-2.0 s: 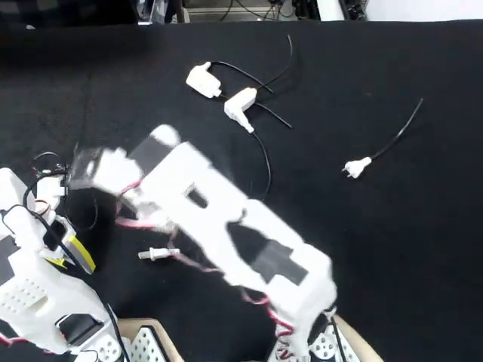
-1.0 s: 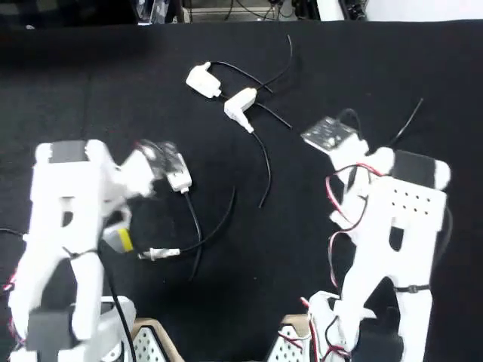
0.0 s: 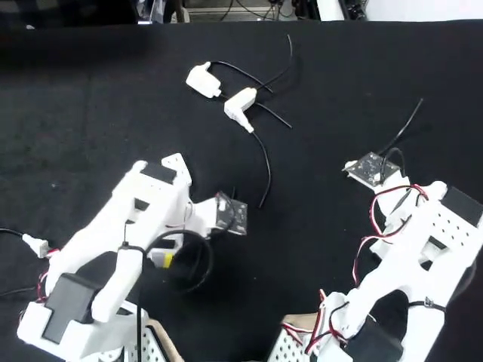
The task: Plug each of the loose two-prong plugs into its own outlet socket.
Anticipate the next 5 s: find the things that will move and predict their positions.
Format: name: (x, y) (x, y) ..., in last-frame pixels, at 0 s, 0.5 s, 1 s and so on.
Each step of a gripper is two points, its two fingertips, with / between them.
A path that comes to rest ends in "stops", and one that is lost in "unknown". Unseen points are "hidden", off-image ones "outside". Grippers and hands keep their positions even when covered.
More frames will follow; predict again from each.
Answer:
white two-prong plug with black cord: (160, 253) (160, 253) (160, 253) (160, 249) (162, 204) (164, 158) (167, 126) (176, 147) (184, 163) (190, 165) (195, 167)
left gripper: (168, 266)/(169, 241) (165, 261)/(166, 240) (168, 259)/(168, 242) (168, 252)/(168, 245) (170, 204)/(166, 200) (172, 157)/(165, 154) (176, 122)/(166, 121) (187, 142)/(175, 140) (197, 158)/(184, 156) (202, 159)/(190, 157) (208, 160)/(195, 158)
right gripper: (385, 215)/(395, 207) (383, 219)/(392, 212) (383, 219)/(392, 212) (383, 219)/(392, 212) (376, 225)/(386, 218) (369, 230)/(379, 223) (358, 229)/(368, 223) (332, 204)/(343, 198) (306, 180)/(318, 176) (283, 166)/(295, 161) (260, 152)/(272, 147)

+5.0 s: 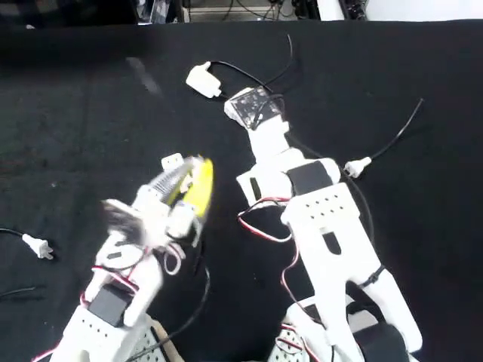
white two-prong plug with black cord: (195, 167) (133, 136) (189, 154) (209, 175) (228, 196) (232, 210) (235, 209) (250, 187) (251, 184) (252, 182) (253, 198)
left gripper: (208, 160)/(195, 158) (137, 125)/(122, 130) (195, 145)/(179, 149) (215, 166)/(201, 171) (235, 189)/(222, 191) (241, 202)/(227, 204) (243, 212)/(232, 213) (244, 224)/(238, 222) (241, 207)/(236, 205) (239, 190)/(233, 189) (238, 181)/(233, 179)
right gripper: (260, 152)/(272, 147) (249, 176)/(260, 171) (235, 194)/(250, 186) (236, 215)/(250, 208) (234, 232)/(249, 221) (233, 237)/(248, 222) (240, 222)/(253, 209) (250, 199)/(264, 189) (253, 197)/(266, 187) stops

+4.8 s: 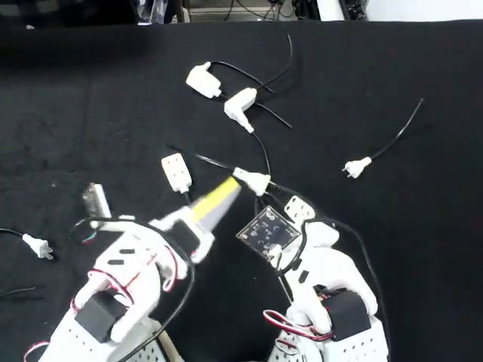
white two-prong plug with black cord: (253, 181) (253, 224) (254, 266) (254, 278) (255, 281) (255, 281) hidden hidden hidden (255, 284) hidden
left gripper: (237, 180)/(232, 179) (240, 182)/(235, 180) (244, 183)/(239, 181) (217, 186)/(212, 185) (183, 189)/(178, 189) (177, 195)/(172, 194) (154, 200)/(149, 198) (131, 204)/(126, 202) (117, 207)/(112, 204) (117, 207)/(112, 204) (128, 209)/(123, 207)
right gripper: (257, 195)/(268, 183) (254, 197)/(265, 187) (251, 198)/(262, 191) (259, 205)/(269, 198) (270, 213)/(278, 207) (245, 210)/(257, 201) (238, 227)/(250, 216) (231, 244)/(244, 232) (228, 257)/(241, 244) (232, 263)/(243, 252) (226, 251)/(236, 241)

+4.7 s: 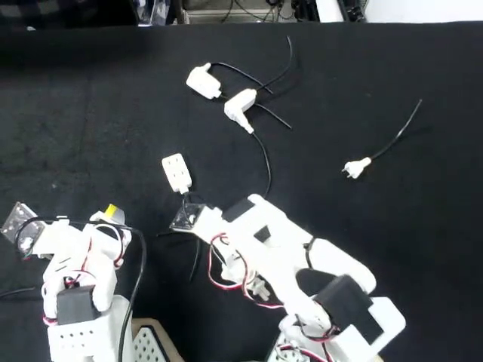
white two-prong plug with black cord: (255, 284) hidden hidden hidden hidden (204, 185) (208, 189) hidden hidden hidden hidden
left gripper: (117, 207)/(112, 204) (136, 210)/(130, 208) (155, 214)/(149, 212) (174, 217)/(167, 214) (189, 213)/(184, 205) (197, 199)/(189, 194) (179, 182)/(165, 186) (137, 186)/(128, 187) (104, 189)/(98, 187) stops
right gripper: (233, 265)/(244, 255) (222, 241)/(232, 231) (210, 218)/(220, 208) (200, 197)/(209, 188) (198, 193)/(207, 183) (198, 192)/(208, 182) (196, 189)/(206, 179) (186, 174)/(196, 165) (178, 161)/(187, 153) (174, 160)/(184, 152) (170, 169)/(177, 158)

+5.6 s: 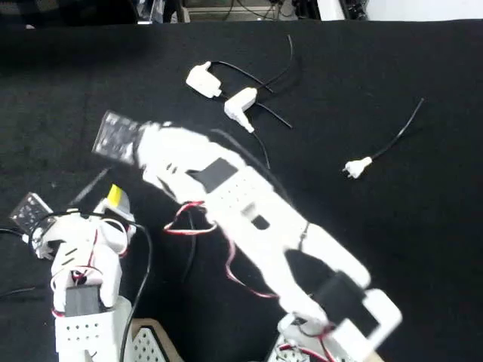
white two-prong plug with black cord: hidden hidden (162, 189) hidden hidden (189, 154) hidden hidden hidden hidden hidden
left gripper: (119, 188)/(113, 185) (169, 198)/(156, 193) (168, 192)/(155, 191) (168, 169)/(151, 178) (148, 171)/(136, 175) (128, 173)/(121, 172) (113, 178)/(106, 177) (97, 183)/(91, 181) (91, 183)/(84, 181) (99, 181)/(92, 179) (112, 160)/(105, 156)
right gripper: (156, 170)/(163, 159) (157, 183)/(166, 172) (153, 205)/(163, 193) (154, 201)/(166, 192) (169, 181)/(180, 172) (183, 161)/(193, 151) (178, 166)/(186, 156) (173, 172)/(178, 160) (175, 172)/(179, 160) (218, 163)/(223, 151) (268, 159)/(274, 148)

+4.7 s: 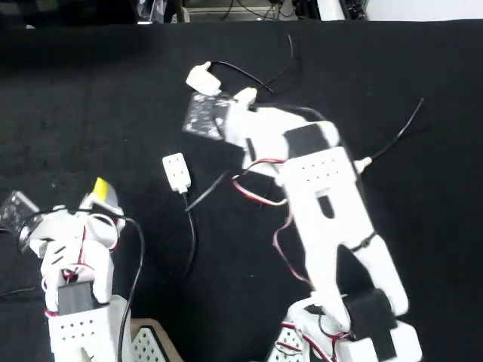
white outlet socket with black cord: (177, 173) (177, 173) (177, 173) (176, 173) (175, 173) (190, 185) (201, 198) (207, 206) stops
left gripper: (104, 180)/(98, 178) (127, 152)/(117, 147) (183, 147)/(156, 147) (198, 150)/(156, 179) (187, 175)/(162, 182) (202, 184)/(177, 187) (214, 195)/(189, 197) (211, 198)/(182, 208) (185, 189)/(147, 217) (158, 179)/(111, 227) (152, 177)/(104, 230)
right gripper: (244, 157)/(250, 145) (279, 162)/(285, 150) (293, 173)/(300, 161) (293, 191)/(300, 180) (294, 195)/(300, 183) (294, 195)/(300, 184) (294, 198)/(300, 187) (284, 202)/(291, 190) (261, 206)/(267, 195) (238, 211)/(243, 199) (222, 211)/(225, 199)

